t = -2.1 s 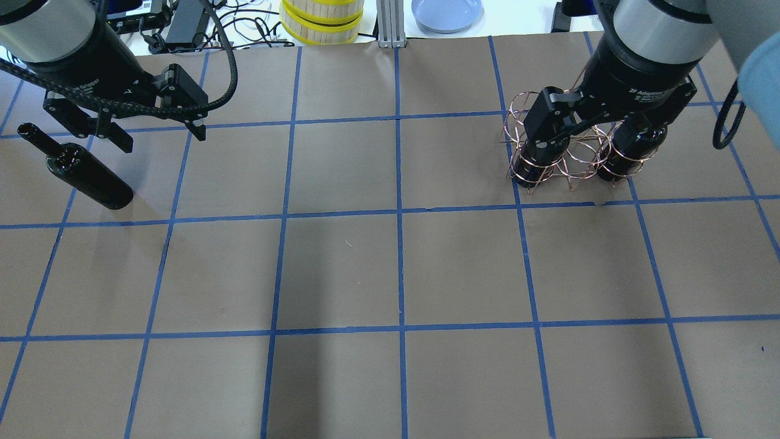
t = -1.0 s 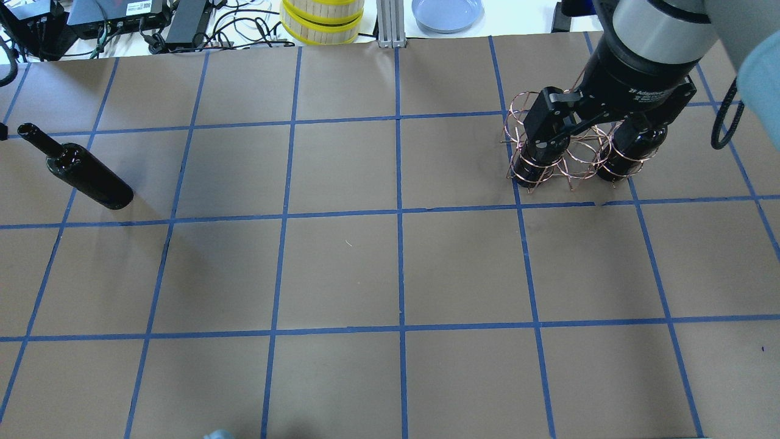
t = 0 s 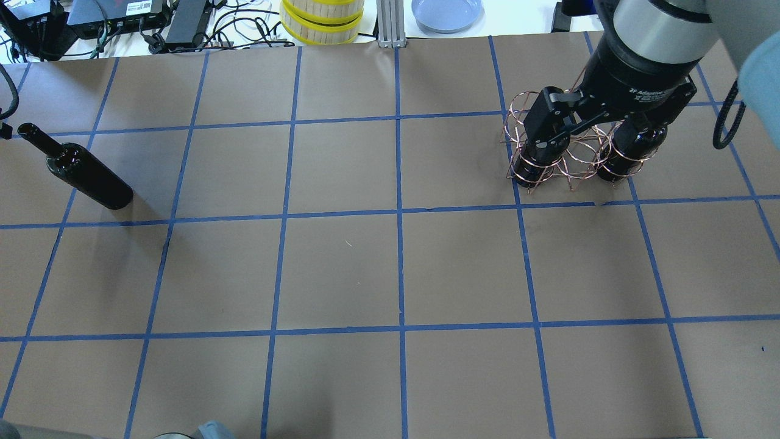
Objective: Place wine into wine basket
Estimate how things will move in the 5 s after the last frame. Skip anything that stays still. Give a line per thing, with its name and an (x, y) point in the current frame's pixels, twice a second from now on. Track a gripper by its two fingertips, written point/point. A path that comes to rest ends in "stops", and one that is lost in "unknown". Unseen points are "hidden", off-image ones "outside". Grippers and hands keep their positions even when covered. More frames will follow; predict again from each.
dark wine bottle: (83, 171) (83, 171) (83, 171) (83, 171) (83, 171) (83, 171) (83, 170) (88, 165) (111, 161) (161, 173) (232, 201)
robot's left gripper: outside/(5, 132) outside/(40, 132) (8, 136)/(56, 133) (17, 142)/(62, 136) (27, 148)/(62, 143) (39, 149)/(56, 147) (38, 149)/(55, 146) (36, 143)/(53, 141) (59, 136)/(77, 133) (118, 151)/(136, 147) (197, 179)/(217, 174)

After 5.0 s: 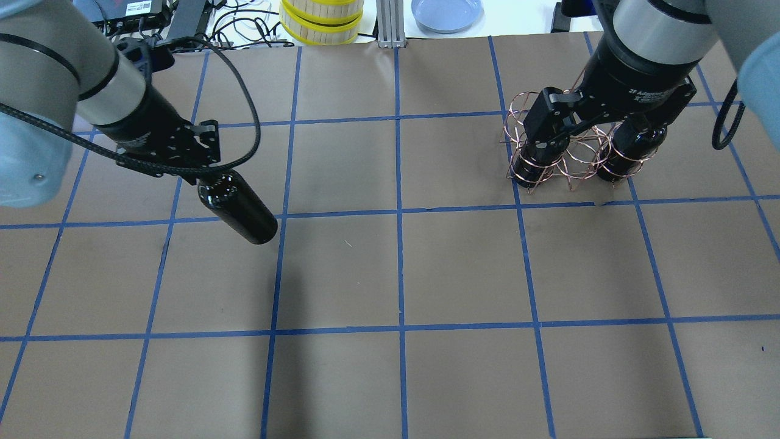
dark wine bottle: (232, 201) (291, 247) (312, 278) (319, 284) (322, 280) stops
robot's left gripper: (197, 179)/(217, 174) (264, 225)/(285, 220) (292, 260)/(312, 255) (299, 272)/(320, 266) (302, 263)/(322, 256) (304, 266)/(323, 259) (305, 265)/(324, 258) (307, 263)/(326, 256) (308, 262)/(327, 255) (306, 263)/(329, 254) (296, 258)/(338, 242)

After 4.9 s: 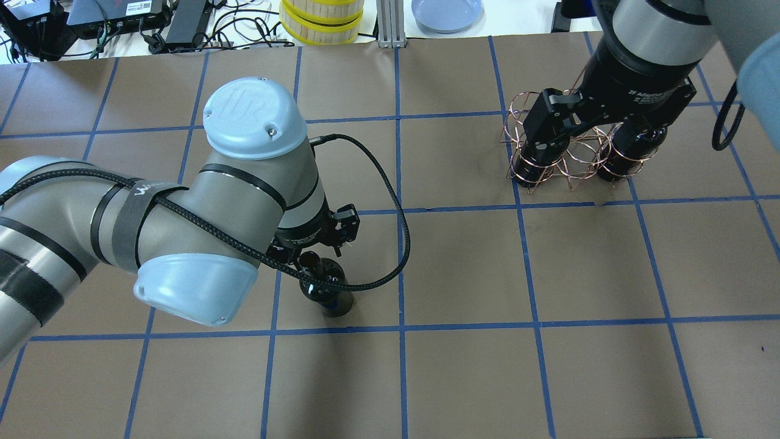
robot's left gripper: (301, 262)/(334, 250) (262, 209)/(319, 188) (161, 140)/(222, 122) (156, 127)/(220, 112) (140, 122)/(206, 115) (132, 122)/(199, 115) (133, 125)/(200, 118) (130, 129)/(196, 122) stops
robot's right gripper: (543, 154)/(617, 144) (543, 154)/(616, 144) (535, 155)/(610, 148) (485, 168)/(559, 168) (418, 182)/(489, 184) (367, 200)/(435, 204) (317, 216)/(381, 224) (289, 215)/(351, 222) (277, 230)/(336, 233) (280, 242)/(338, 241) (287, 250)/(340, 249)

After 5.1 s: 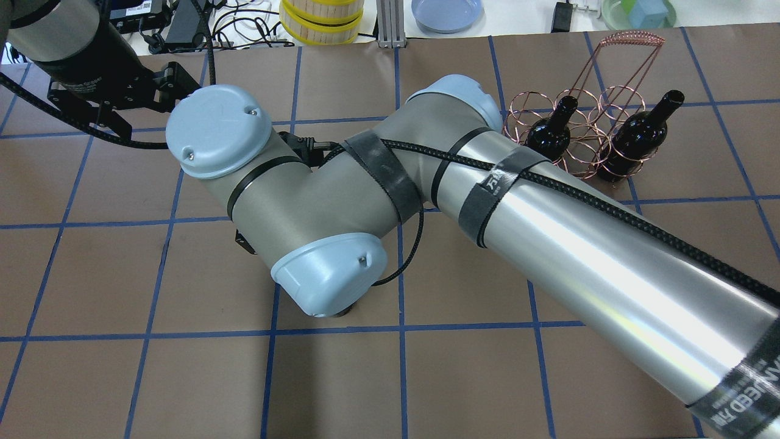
dark wine bottle: (325, 282) (325, 282) (325, 282) (335, 268) (349, 249) (362, 230) (427, 201) (499, 171) (575, 148) (623, 121) (626, 98)
robot's left gripper: (132, 134)/(197, 126) (131, 134)/(196, 126) (114, 138)/(179, 128) (99, 141)/(166, 131) (99, 141)/(166, 131) (100, 142)/(167, 131) (113, 142)/(178, 130) (151, 144)/(214, 129) (211, 151)/(276, 133) (228, 154)/(294, 137) (229, 156)/(295, 140)
robot's right gripper: (288, 251)/(340, 250) (291, 258)/(338, 257) (301, 262)/(331, 261) (304, 263)/(325, 263) (307, 251)/(328, 250) (342, 212)/(365, 212) (406, 165)/(431, 165) (494, 127)/(521, 127) (597, 101)/(625, 99) (656, 64)/(684, 62) (654, 42)/(680, 39)

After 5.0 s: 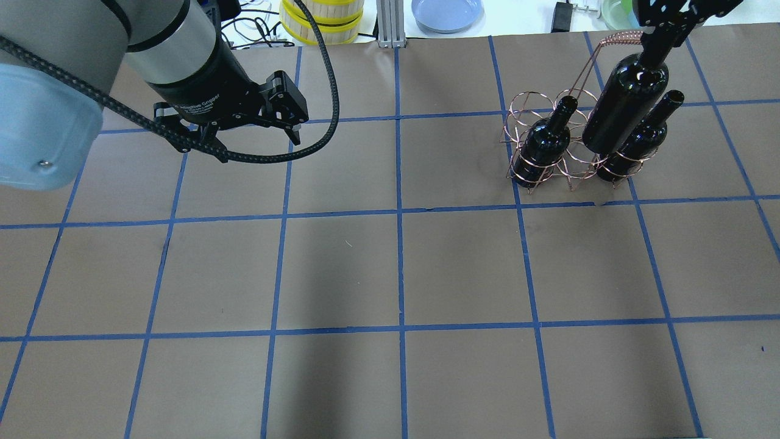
dark wine bottle: (626, 98) (619, 93) (615, 98) (612, 105) (607, 112) (603, 121) (596, 130) (592, 137) stops
robot's left gripper: (229, 156)/(295, 140) (230, 164)/(296, 148) (231, 166)/(296, 150) (232, 167)/(297, 151) (233, 168)/(297, 153) (233, 168)/(297, 153) (233, 168)/(297, 153) (233, 171)/(298, 155) (233, 172)/(298, 157) (233, 171)/(297, 156) (214, 162)/(280, 150)
robot's right gripper: (654, 42)/(680, 39) (649, 39)/(672, 36) (642, 55)/(664, 52) (638, 54)/(660, 51) (632, 60)/(653, 57) (626, 72)/(647, 69) (615, 83)/(635, 80) (608, 95)/(627, 92) (606, 99)/(625, 95) (602, 86)/(656, 76) (613, 86)/(681, 72)

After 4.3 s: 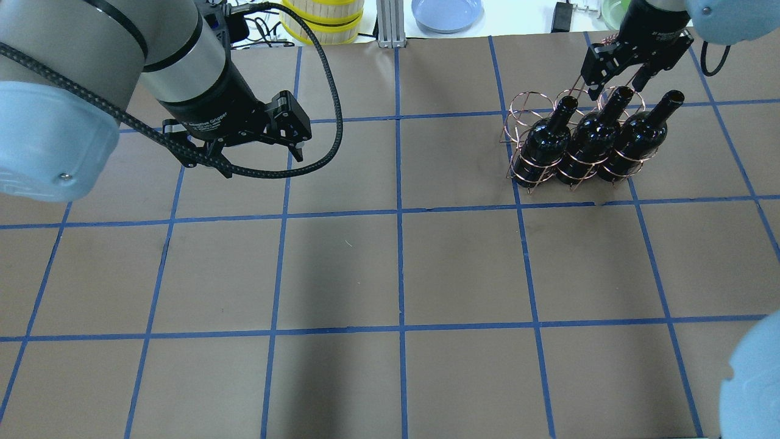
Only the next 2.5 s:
robot's left gripper: (233, 172)/(298, 156) (226, 168)/(292, 153) (187, 139)/(255, 123) (168, 132)/(236, 115) (166, 140)/(235, 130) (163, 142)/(232, 138)
robot's right gripper: (600, 93)/(641, 85) (612, 83)/(674, 71) (592, 104)/(666, 94) (521, 135)/(596, 128) (508, 112)/(580, 101) (525, 103)/(598, 97)

